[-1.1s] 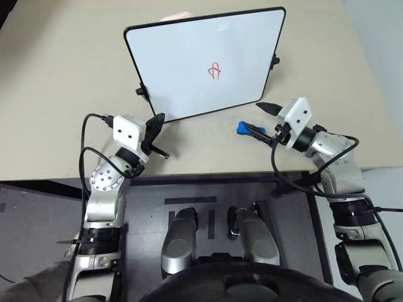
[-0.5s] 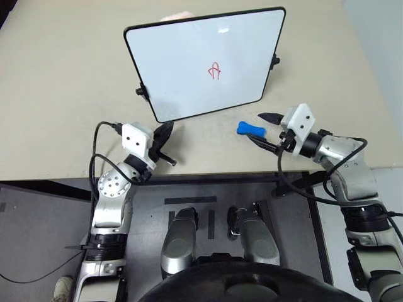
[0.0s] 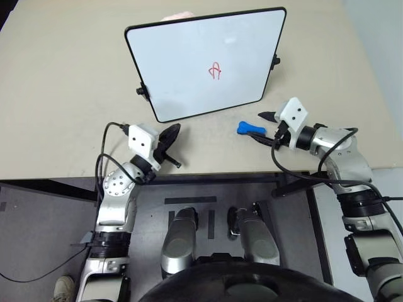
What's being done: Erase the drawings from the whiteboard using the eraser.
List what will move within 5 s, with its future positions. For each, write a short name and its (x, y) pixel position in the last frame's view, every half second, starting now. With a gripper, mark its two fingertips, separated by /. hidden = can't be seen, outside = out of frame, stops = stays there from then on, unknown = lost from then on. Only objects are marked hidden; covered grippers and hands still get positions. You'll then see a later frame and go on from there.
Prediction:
blue bone-shaped eraser: (251, 130) (250, 131) (244, 114) (229, 79) (216, 73) (217, 58) (214, 60) (212, 62) (217, 88) (214, 63) (214, 76)
black-framed whiteboard: (206, 63) (206, 63) (205, 63) (203, 63) (199, 61) (198, 60) (195, 60) (191, 60) stops
left gripper: (180, 124)/(179, 126) (181, 124)/(180, 127) (181, 124)/(179, 127) (182, 119)/(181, 122) (182, 118)/(180, 121) (183, 115)/(181, 118) (182, 116)/(181, 119) stops
right gripper: (247, 133)/(258, 115) (247, 130)/(253, 120) (243, 112)/(245, 107) (228, 76)/(230, 71) (215, 71)/(217, 66) (216, 55)/(219, 50) (214, 58)/(216, 53) (212, 60)/(214, 55) (215, 86)/(217, 81) (213, 61)/(215, 56) (213, 74)/(215, 70)

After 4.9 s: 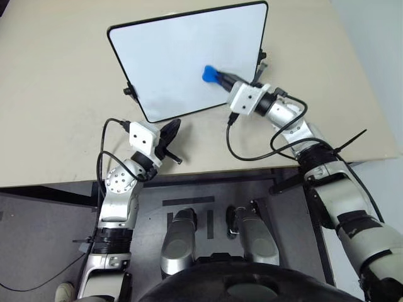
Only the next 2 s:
blue bone-shaped eraser: (216, 77) (207, 70) (224, 91) (241, 113) (247, 127)
right gripper: (215, 76)/(217, 72) (206, 68)/(208, 63) (222, 92)/(224, 85) (237, 115)/(239, 107) (239, 135)/(244, 121)

